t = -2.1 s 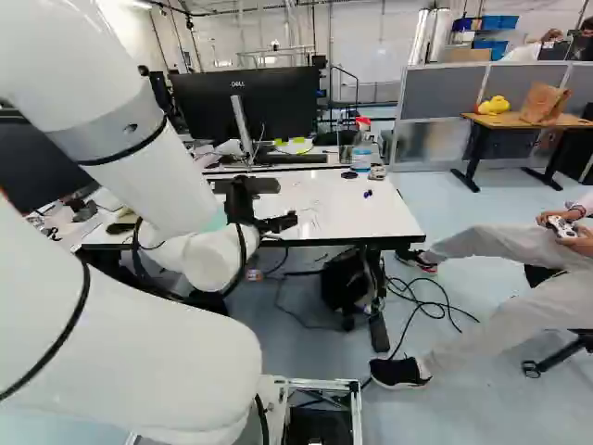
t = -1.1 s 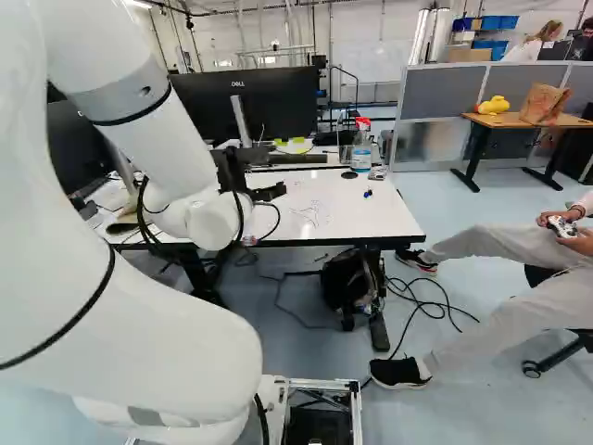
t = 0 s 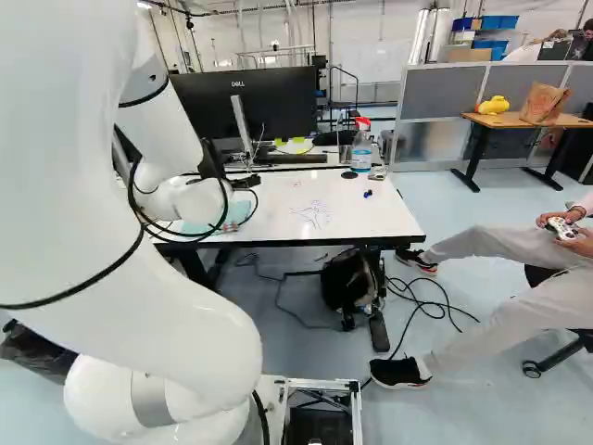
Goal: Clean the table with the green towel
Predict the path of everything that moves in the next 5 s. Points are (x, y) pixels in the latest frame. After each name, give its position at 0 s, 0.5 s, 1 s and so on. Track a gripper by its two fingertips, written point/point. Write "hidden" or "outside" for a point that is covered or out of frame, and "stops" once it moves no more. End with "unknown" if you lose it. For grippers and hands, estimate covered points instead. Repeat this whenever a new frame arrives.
green towel: (216, 216) (216, 216) (216, 216) (216, 216) (216, 216) (214, 215) (215, 214) (216, 210) (220, 209) (229, 210) (242, 210)
robot's right gripper: (218, 184)/(256, 180) (210, 198)/(247, 193) (207, 207)/(243, 202) (204, 215)/(240, 210) (210, 215)/(235, 211) (222, 213)/(224, 213) (220, 206)/(221, 206) (217, 197)/(219, 197) (219, 195)/(220, 195) (230, 197)/(231, 197) (244, 197)/(246, 197)

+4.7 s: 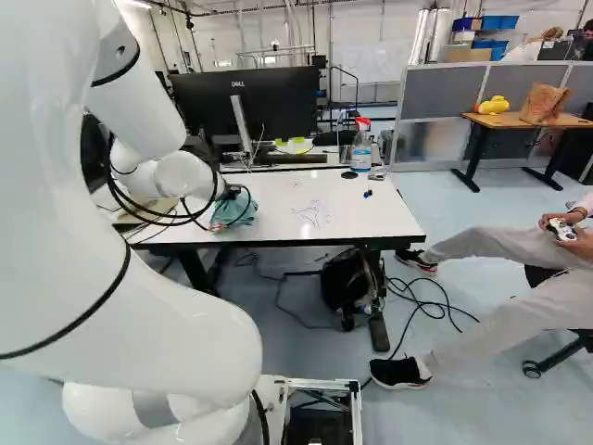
green towel: (233, 210) (247, 210) (261, 210) (276, 209) (291, 208) (304, 208) (310, 209) (313, 211) (311, 218) (310, 223) (309, 226)
robot's right gripper: (235, 197)/(237, 197) (250, 197)/(251, 197) (265, 196)/(266, 196) (279, 195)/(281, 196) (294, 195)/(296, 195) (309, 195)/(311, 195) (321, 195)/(322, 196) (320, 198)/(322, 198) (319, 207)/(320, 207) (316, 215)/(318, 216) (313, 222)/(315, 223)

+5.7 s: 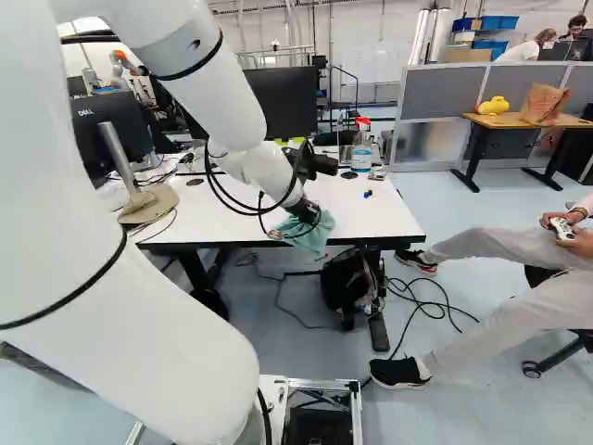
green towel: (307, 229) (312, 226) (320, 221) (328, 214) (328, 207) (320, 203) (308, 202) (299, 207) (294, 213) (297, 219) (301, 225)
robot's right gripper: (314, 226)/(315, 227) (321, 222)/(322, 222) (330, 217)/(331, 217) (339, 210)/(340, 210) (338, 203)/(339, 203) (329, 198)/(330, 198) (316, 198)/(317, 198) (308, 203)/(309, 203) (302, 210)/(303, 210) (299, 218)/(300, 218) (309, 221)/(310, 222)

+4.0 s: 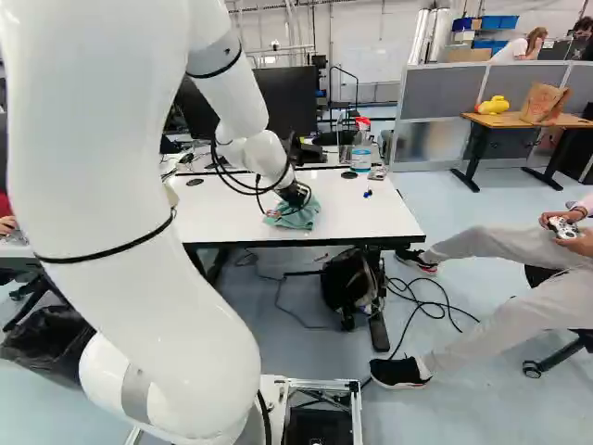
green towel: (294, 213) (297, 219) (301, 225) (313, 222) (317, 214) (308, 210) (299, 205) (287, 206) (281, 210) (284, 216) (297, 218)
robot's right gripper: (302, 210)/(303, 210) (299, 218)/(300, 218) (309, 221)/(310, 222) (323, 218)/(325, 219) (326, 211)/(327, 211) (318, 204)/(319, 205) (307, 200)/(309, 200) (295, 200)/(296, 200) (289, 206)/(290, 206) (293, 212)/(295, 213) (307, 215)/(308, 215)

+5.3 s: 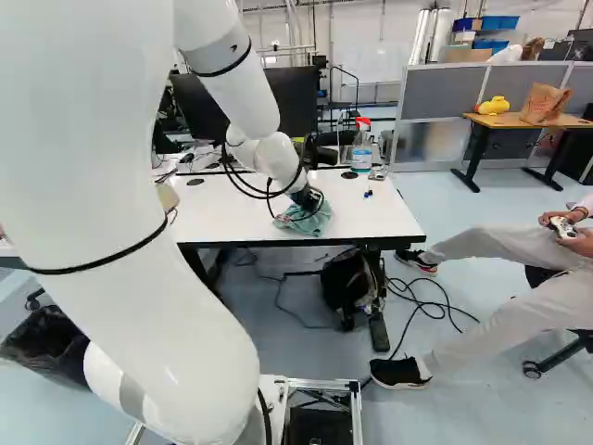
green towel: (305, 217) (307, 217) (302, 209) (289, 213) (276, 217) (277, 215) (278, 212) (284, 206) (294, 202) (307, 202) (315, 200)
robot's right gripper: (315, 214)/(316, 215) (316, 210)/(317, 210) (305, 198)/(306, 199) (291, 201)/(292, 201) (279, 206)/(281, 207) (278, 206)/(280, 207) (279, 199)/(281, 200) (285, 189)/(287, 190) (299, 189)/(300, 189) (313, 189)/(314, 189) (327, 185)/(328, 185)

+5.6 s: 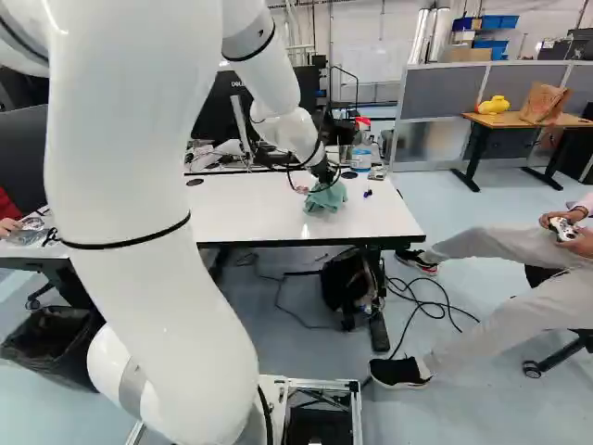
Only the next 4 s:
green towel: (325, 197) (324, 203) (324, 204) (322, 206) (327, 206) (329, 201) (319, 202) (310, 205) (306, 210)
robot's right gripper: (332, 185)/(333, 186) (332, 194)/(333, 194) (331, 197)/(333, 198) (329, 202)/(331, 203) (333, 202)/(335, 202) (337, 197)/(339, 198) (326, 196)/(327, 196) (315, 200)/(316, 200) (312, 207)/(313, 207)

